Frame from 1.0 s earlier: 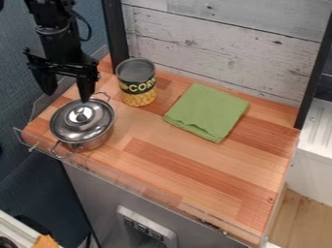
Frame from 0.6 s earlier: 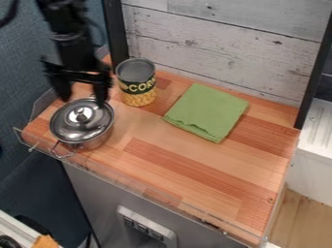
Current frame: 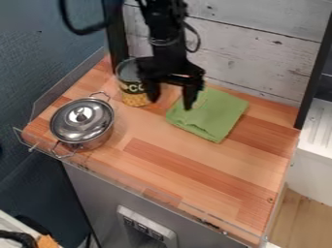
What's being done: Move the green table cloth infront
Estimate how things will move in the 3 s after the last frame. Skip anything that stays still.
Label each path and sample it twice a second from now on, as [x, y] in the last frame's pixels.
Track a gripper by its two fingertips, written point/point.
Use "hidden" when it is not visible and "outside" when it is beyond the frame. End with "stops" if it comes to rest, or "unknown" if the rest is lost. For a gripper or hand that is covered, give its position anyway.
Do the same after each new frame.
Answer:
green cloth: [206, 112] [204, 114] [196, 124] [188, 134] [175, 149] [168, 159] [165, 163]
black robot gripper: [154, 102]/[188, 110] [177, 101]/[209, 110] [173, 113]/[204, 123] [168, 125]/[199, 136] [158, 142]/[189, 153] [153, 146]/[187, 157] [158, 133]/[194, 142]

